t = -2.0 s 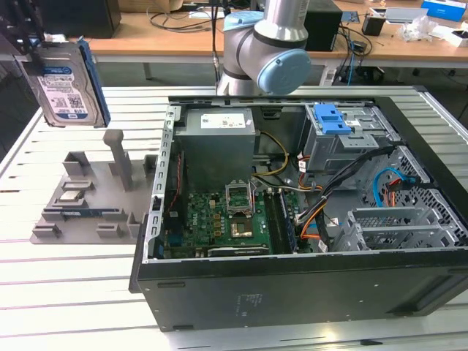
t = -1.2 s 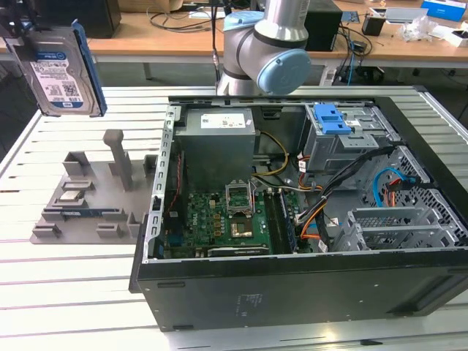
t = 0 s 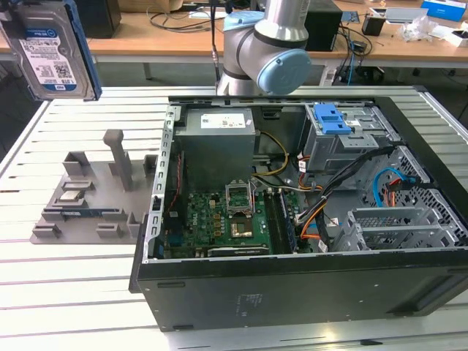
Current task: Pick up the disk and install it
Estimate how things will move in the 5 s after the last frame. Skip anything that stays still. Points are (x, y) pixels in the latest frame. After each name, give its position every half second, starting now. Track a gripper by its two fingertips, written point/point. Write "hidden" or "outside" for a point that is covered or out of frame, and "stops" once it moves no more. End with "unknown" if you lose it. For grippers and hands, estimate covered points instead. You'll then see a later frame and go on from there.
hard disk in blue caddy: (51, 53) (47, 43) (45, 37) (45, 37) (47, 36) (55, 36) (67, 36) (79, 36) (87, 36) (95, 36) (103, 36)
gripper: (29, 31)/(21, 38) (24, 18)/(14, 25) (22, 13)/(12, 20) (21, 13)/(12, 20) (25, 13)/(16, 20) (35, 13)/(26, 20) (46, 13)/(38, 20) (58, 13)/(50, 20) (66, 13)/(59, 20) (75, 13)/(68, 20) (82, 13)/(75, 20)

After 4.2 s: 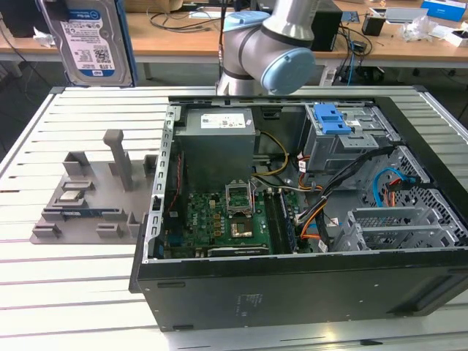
hard disk in blue caddy: (91, 36) (98, 36) (106, 36) (113, 36) (121, 36) (128, 36) (137, 36) (145, 36) (151, 36) (156, 36) (162, 36)
gripper: (71, 13)/(64, 20) (78, 13)/(71, 20) (84, 13)/(78, 20) (93, 13)/(87, 20) (103, 13)/(98, 20) (113, 13)/(108, 20) (122, 13)/(117, 20) (130, 14)/(125, 20) (136, 14)/(132, 20) (141, 14)/(138, 20) (147, 14)/(144, 21)

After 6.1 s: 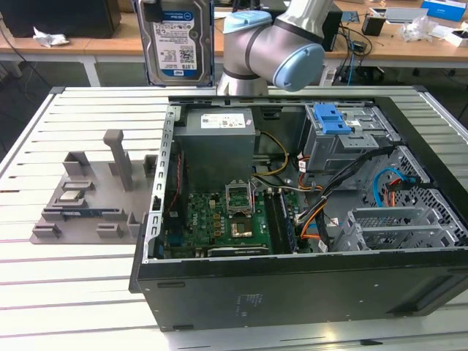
hard disk in blue caddy: (175, 37) (180, 37) (183, 38) (185, 39) (187, 39) (189, 39) (191, 40) (193, 40) (195, 41) (197, 42) (199, 44)
gripper: (160, 14)/(157, 21) (164, 15)/(161, 22) (168, 16)/(165, 23) (170, 16)/(167, 23) (171, 17)/(169, 24) (173, 17)/(171, 24) (175, 17)/(173, 24) (177, 17)/(174, 24) (179, 18)/(177, 25) (181, 19)/(179, 27) (184, 22)/(182, 30)

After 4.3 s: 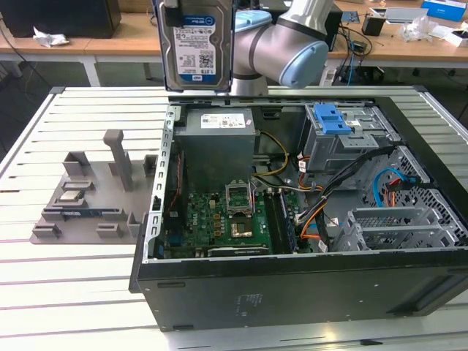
hard disk in blue caddy: (196, 41) (198, 43) (200, 46) (200, 47) (201, 49) (201, 51) (202, 53) (204, 55) (205, 57) (206, 60) (207, 61)
gripper: (180, 19)/(178, 26) (183, 21)/(181, 29) (184, 23)/(182, 31) (184, 25)/(182, 33) (185, 27)/(183, 35) (185, 28)/(183, 36) (186, 30)/(184, 39) (187, 33)/(185, 41) (188, 34)/(186, 43) (189, 36)/(187, 45) (189, 37)/(187, 47)

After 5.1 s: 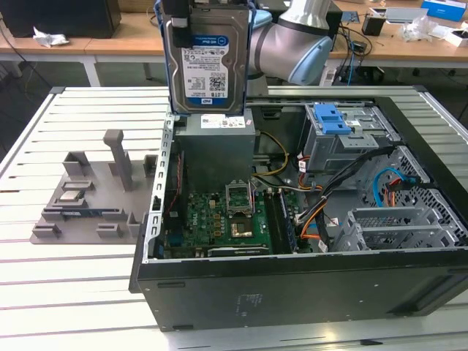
hard disk in blue caddy: (207, 61) (208, 64) (210, 68) (212, 74) (214, 78) (216, 82) (217, 85) (218, 86) (219, 88) stops
gripper: (189, 38)/(188, 47) (190, 40)/(189, 49) (191, 42)/(190, 52) (194, 47)/(192, 58) (196, 53)/(195, 64) (197, 56)/(196, 68) (198, 59)/(197, 71) (199, 60)/(198, 72) (200, 61)/(198, 74) (201, 63)/(200, 76) (202, 64)/(201, 77)

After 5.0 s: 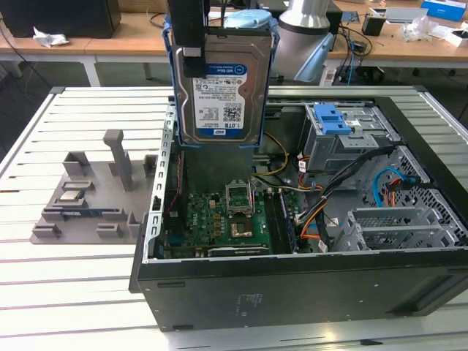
hard disk in blue caddy: (221, 91) (222, 92) (227, 93) (233, 94) (242, 96) (251, 97) (254, 100) (256, 103) (258, 105) (260, 109) (262, 113)
gripper: (202, 64)/(201, 77) (204, 65)/(202, 78) (208, 66)/(207, 79) (216, 67)/(216, 80) (227, 68)/(227, 81) (235, 70)/(235, 83) (237, 72)/(237, 86) (239, 76)/(240, 89) (240, 78)/(241, 92) (242, 81)/(243, 95) (244, 84)/(245, 98)

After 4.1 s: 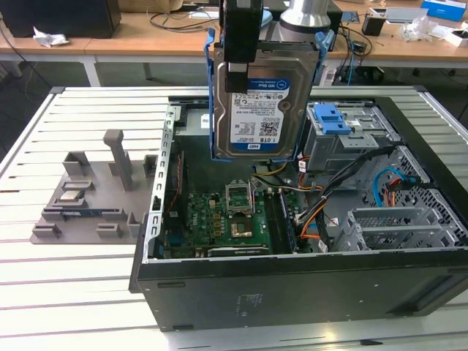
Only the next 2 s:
hard disk in blue caddy: (259, 106) (261, 110) (263, 114) (265, 118) (267, 121)
gripper: (241, 78)/(242, 92) (242, 82)/(244, 96) (244, 84)/(245, 99) (245, 87)/(246, 102) (246, 89)/(247, 105)

